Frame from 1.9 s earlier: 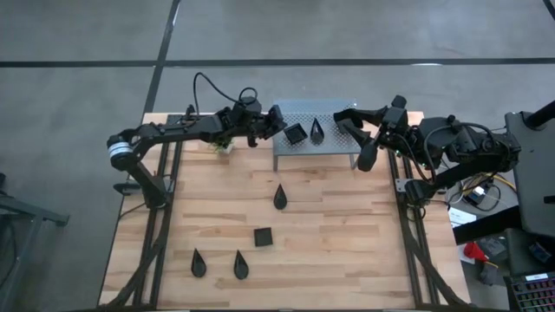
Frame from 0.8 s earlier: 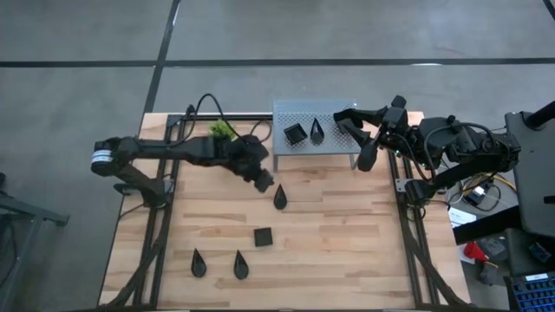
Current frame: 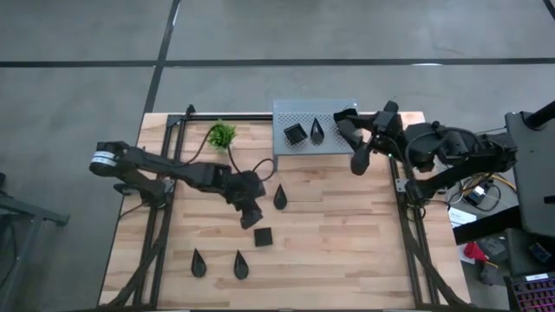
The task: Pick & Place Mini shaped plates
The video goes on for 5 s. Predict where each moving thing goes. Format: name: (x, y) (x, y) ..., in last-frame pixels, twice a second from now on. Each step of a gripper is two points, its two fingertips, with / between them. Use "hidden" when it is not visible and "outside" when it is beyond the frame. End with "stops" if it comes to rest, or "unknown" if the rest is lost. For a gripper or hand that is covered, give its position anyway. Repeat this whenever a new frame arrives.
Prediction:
black square mini plate: (263, 237) (263, 237) (263, 237) (263, 237) (263, 237) (263, 237) (265, 235) (271, 227) (281, 211) (293, 170) (295, 135)
robot's left gripper: (263, 212)/(264, 217) (262, 222)/(263, 227) (264, 228)/(264, 233) (265, 228)/(265, 233) (267, 226)/(267, 231) (264, 227)/(264, 232) (263, 231)/(263, 231) (266, 228)/(266, 228) (275, 207)/(275, 207) (290, 170)/(290, 170) (289, 133)/(289, 133)
robot's right gripper: (338, 130)/(346, 118) (324, 137)/(332, 126) (323, 137)/(331, 127) (323, 137)/(331, 127) (323, 137)/(331, 127) (322, 138)/(330, 127) (320, 145)/(327, 134) (320, 157)/(325, 146) (324, 166)/(329, 155) (329, 169)/(335, 159) (333, 170)/(338, 159)

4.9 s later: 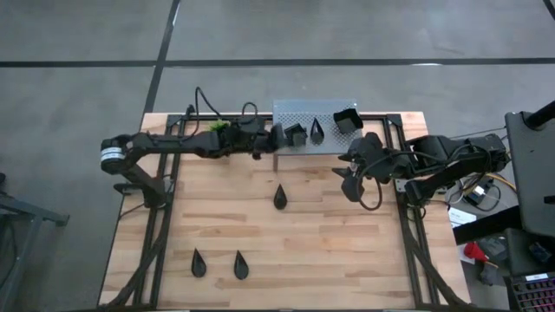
black square mini plate: (297, 138) (290, 121) (295, 125) (294, 125) (296, 128) (297, 131) stops
robot's left gripper: (291, 140)/(291, 140) (283, 127)/(283, 127) (289, 130)/(289, 130) (288, 130)/(288, 130) (291, 133)/(291, 133) (292, 135)/(293, 134) (292, 135)/(293, 134) (290, 135)/(293, 131) (291, 154)/(295, 150) (287, 182)/(293, 182) (268, 231)/(271, 237)

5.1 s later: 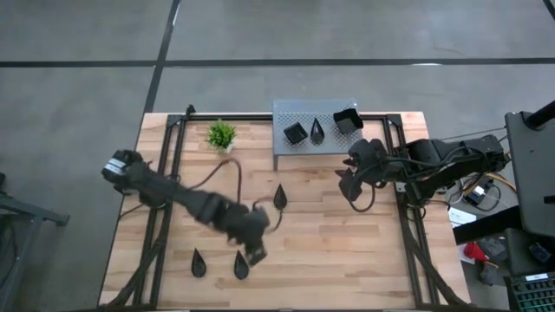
black teardrop mini plate: (241, 266) (241, 266) (241, 266) (241, 266) (241, 266) (241, 266) (244, 256) (247, 246) (262, 216) (280, 181) (282, 176)
robot's left gripper: (263, 240)/(265, 246) (246, 275)/(246, 283) (244, 287)/(243, 296) (243, 283)/(242, 291) (243, 279)/(242, 286) (243, 280)/(243, 282) (244, 277)/(244, 277) (244, 265)/(244, 265) (260, 233)/(260, 233) (280, 196)/(280, 196) (286, 179)/(286, 179)
robot's right gripper: (336, 172)/(343, 163) (336, 174)/(343, 165) (336, 176)/(344, 167) (336, 176)/(344, 167) (337, 176)/(344, 167) (337, 176)/(343, 167) (336, 177)/(343, 168) (337, 186)/(344, 177) (340, 200)/(346, 191) (332, 199)/(339, 194) (315, 183)/(323, 182)

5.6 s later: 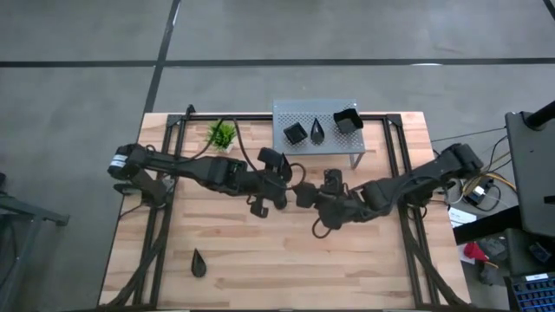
black teardrop mini plate: (284, 169) (284, 170) (284, 171) (284, 171) (285, 171) (284, 168) (297, 158) (313, 144) (320, 131) stops
robot's left gripper: (283, 182)/(283, 182) (283, 183)/(283, 183) (282, 183)/(282, 183) (283, 184)/(283, 184) (283, 184)/(283, 184) (285, 180)/(284, 182) (283, 173)/(282, 181) (287, 177)/(286, 185) (290, 183)/(289, 192) (272, 176)/(271, 184) (263, 171)/(262, 179)
robot's right gripper: (293, 187)/(301, 188) (289, 180)/(297, 182) (290, 178)/(294, 180) (290, 177)/(293, 177) (291, 176)/(292, 176) (291, 173)/(291, 173) (298, 165)/(298, 165) (323, 149)/(323, 149) (328, 138)/(328, 138) (327, 136)/(327, 136) (325, 133)/(325, 133)

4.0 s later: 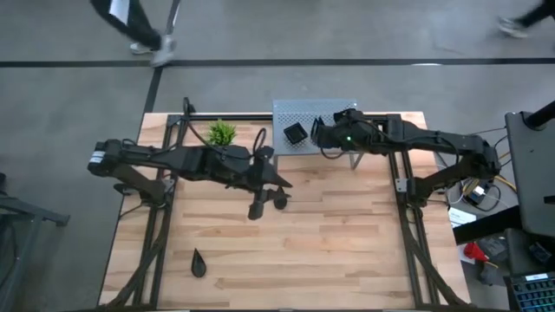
robot's left gripper: (290, 183)/(289, 192) (272, 176)/(271, 184) (263, 171)/(262, 179) (263, 171)/(262, 179) (263, 170)/(262, 178) (263, 170)/(262, 178) (263, 172)/(262, 179) (262, 180)/(262, 187) (266, 187)/(268, 192) (266, 186)/(269, 189) (270, 193)/(274, 195)
robot's right gripper: (328, 138)/(328, 138) (327, 136)/(327, 136) (325, 133)/(325, 133) (324, 133)/(325, 133) (325, 132)/(325, 132) (323, 132)/(326, 132) (320, 135)/(323, 135) (309, 150)/(312, 149) (308, 171)/(310, 170) (310, 184)/(313, 184) (312, 189)/(315, 188)

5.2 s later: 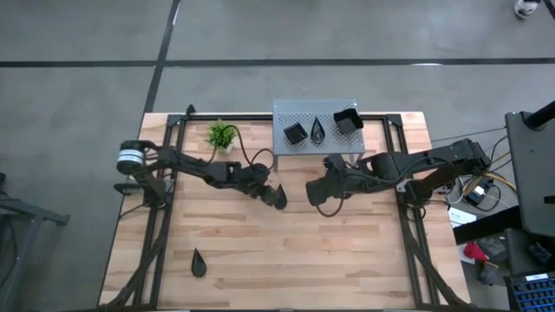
black teardrop mini plate: (280, 198) (280, 198) (280, 198) (283, 197) (287, 196) (284, 205) (281, 207) (280, 215) (280, 218) stops
robot's left gripper: (273, 193)/(276, 195) (275, 192)/(279, 195) (277, 193)/(279, 195) (282, 194)/(282, 194) (286, 190)/(286, 190) (284, 198)/(284, 198) (281, 201)/(281, 201) (280, 209)/(280, 209) (283, 211)/(283, 211) stops
robot's right gripper: (312, 189)/(315, 188) (312, 189)/(314, 188) (312, 189)/(314, 188) (312, 189)/(314, 189) (306, 201)/(308, 199) (291, 223)/(292, 217) (286, 229)/(287, 220) (283, 229)/(283, 223) (281, 232)/(280, 227) stops

